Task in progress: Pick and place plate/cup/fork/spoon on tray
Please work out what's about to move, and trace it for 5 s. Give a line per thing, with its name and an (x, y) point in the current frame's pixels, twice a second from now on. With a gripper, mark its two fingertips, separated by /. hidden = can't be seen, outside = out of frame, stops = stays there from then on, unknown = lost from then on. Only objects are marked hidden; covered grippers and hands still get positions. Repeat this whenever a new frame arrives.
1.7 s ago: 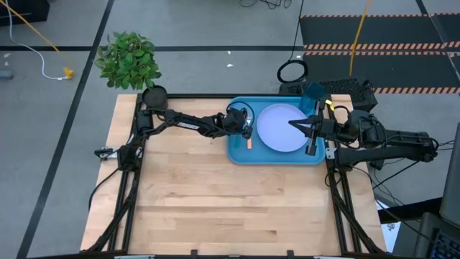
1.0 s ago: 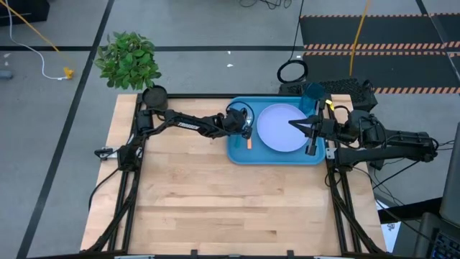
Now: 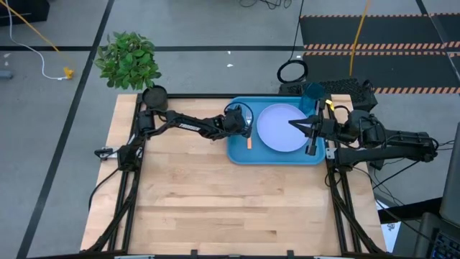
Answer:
robot's left gripper: (240, 122)/(240, 123) (235, 125)/(235, 125) (237, 135)/(237, 135) (237, 139)/(237, 139) (238, 142)/(238, 142) (239, 132)/(239, 132) (224, 133)/(224, 133) (210, 146)/(211, 146) (204, 148)/(204, 148) stops
robot's right gripper: (290, 121)/(290, 121) (290, 121)/(290, 121) (290, 121)/(290, 121) (290, 121)/(290, 121) (290, 121)/(290, 121) (287, 124)/(287, 124) (282, 137)/(282, 137) (280, 141)/(280, 141) (283, 142)/(283, 142) (284, 147)/(284, 147) (286, 149)/(286, 149)

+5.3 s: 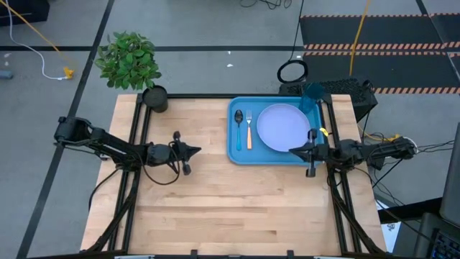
robot's left gripper: (201, 149)/(201, 149) (202, 149)/(202, 149) (203, 145)/(203, 145) (203, 144)/(203, 145) (204, 149)/(204, 149) (203, 165)/(203, 165) (197, 170)/(197, 170) (193, 166)/(193, 166) (185, 159)/(185, 160) (179, 150)/(179, 151) (179, 149)/(179, 149)

